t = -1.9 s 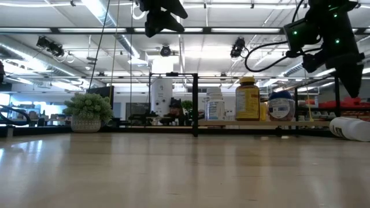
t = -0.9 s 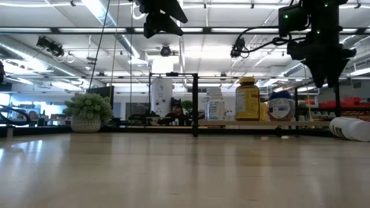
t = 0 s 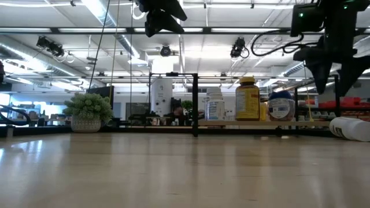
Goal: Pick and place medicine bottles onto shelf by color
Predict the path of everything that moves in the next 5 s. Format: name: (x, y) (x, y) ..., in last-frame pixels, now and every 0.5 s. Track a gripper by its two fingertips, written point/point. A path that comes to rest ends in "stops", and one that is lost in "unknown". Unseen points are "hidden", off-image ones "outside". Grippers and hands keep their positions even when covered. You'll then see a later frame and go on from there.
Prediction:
robot's left gripper: (183, 32)/(186, 20) (180, 32)/(183, 20) (180, 32)/(183, 20) (180, 32)/(183, 20) (180, 32)/(183, 20) (175, 36)/(178, 24) stops
robot's right gripper: (323, 94)/(343, 96) (333, 98)/(350, 98) (336, 101)/(351, 101) (320, 102)/(337, 102) (332, 111)/(348, 109) (337, 120)/(353, 117) (338, 124)/(356, 121) (332, 125)/(356, 122) (329, 119)/(352, 117) (324, 105)/(344, 104) (305, 78)/(320, 79)

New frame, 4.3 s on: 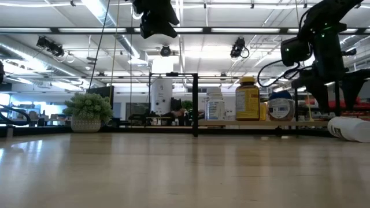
white medicine bottle: (350, 129) (351, 129) (352, 129) (351, 129) (351, 129) (351, 129) (351, 129) (351, 129) (353, 129) (338, 106) (309, 68)
robot's left gripper: (176, 36)/(178, 24) (176, 36)/(178, 24) (176, 37)/(178, 26) (179, 35)/(181, 23) (178, 35)/(181, 23) (177, 32)/(179, 19) (175, 34)/(177, 21) (171, 37)/(173, 25) (169, 37)/(170, 24) stops
robot's right gripper: (328, 113)/(351, 111) (306, 86)/(321, 86) (305, 74)/(319, 76) (343, 82)/(338, 83) (336, 112)/(343, 102) outside (354, 122)/outside (350, 127)/outside (353, 137)/outside (356, 141)/outside (346, 128)/(369, 121)

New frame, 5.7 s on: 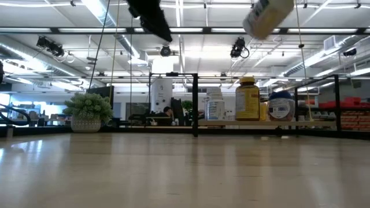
white medicine bottle: (269, 14) (228, 0) (206, 0) (209, 0) (210, 0) hidden hidden hidden hidden hidden hidden
robot's left gripper: (170, 41)/(169, 34) outside outside (210, 4)/outside (211, 2)/outside (209, 8)/outside (197, 29)/(199, 19) (181, 40)/(181, 32) (183, 37)/(183, 28) (182, 34)/(182, 23) (183, 26)/(184, 12)

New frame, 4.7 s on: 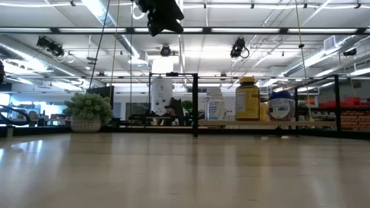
white medicine bottle: hidden hidden hidden (361, 0) (315, 1) (270, 2) (233, 2) (233, 1) (232, 0) (230, 0) (228, 0)
robot's left gripper: (182, 31)/(182, 19) (187, 21)/(189, 6) (195, 13)/outside outside outside outside outside outside outside (221, 1)/outside outside
robot's right gripper: outside outside outside outside outside/(252, 10) outside/(231, 14) outside/(227, 16) outside/(225, 12) outside/(226, 13) outside/(229, 15) outside

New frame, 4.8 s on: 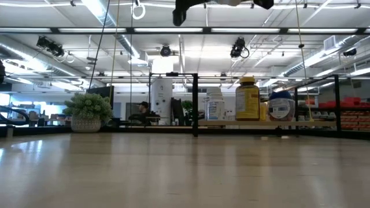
white medicine bottle: (228, 0) hidden hidden hidden hidden hidden hidden hidden hidden hidden (284, 53)
robot's right gripper: outside/(229, 4) outside outside outside outside outside outside outside outside outside/(281, 6) (282, 33)/(295, 36)

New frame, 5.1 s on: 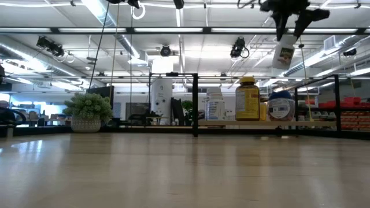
white medicine bottle: (284, 53) (290, 61) (302, 73) (308, 77) (307, 82) (305, 95) (303, 99) (308, 104) stops
robot's right gripper: (280, 39)/(293, 42) (283, 50)/(296, 51) (293, 61)/(304, 62) (303, 67)/(308, 68) (303, 67)/(299, 70) (314, 84)/(306, 87) (304, 88)/(299, 89) (314, 96)/(308, 97) (306, 95)/(301, 96) (307, 95)/(300, 95) (302, 84)/(299, 85)

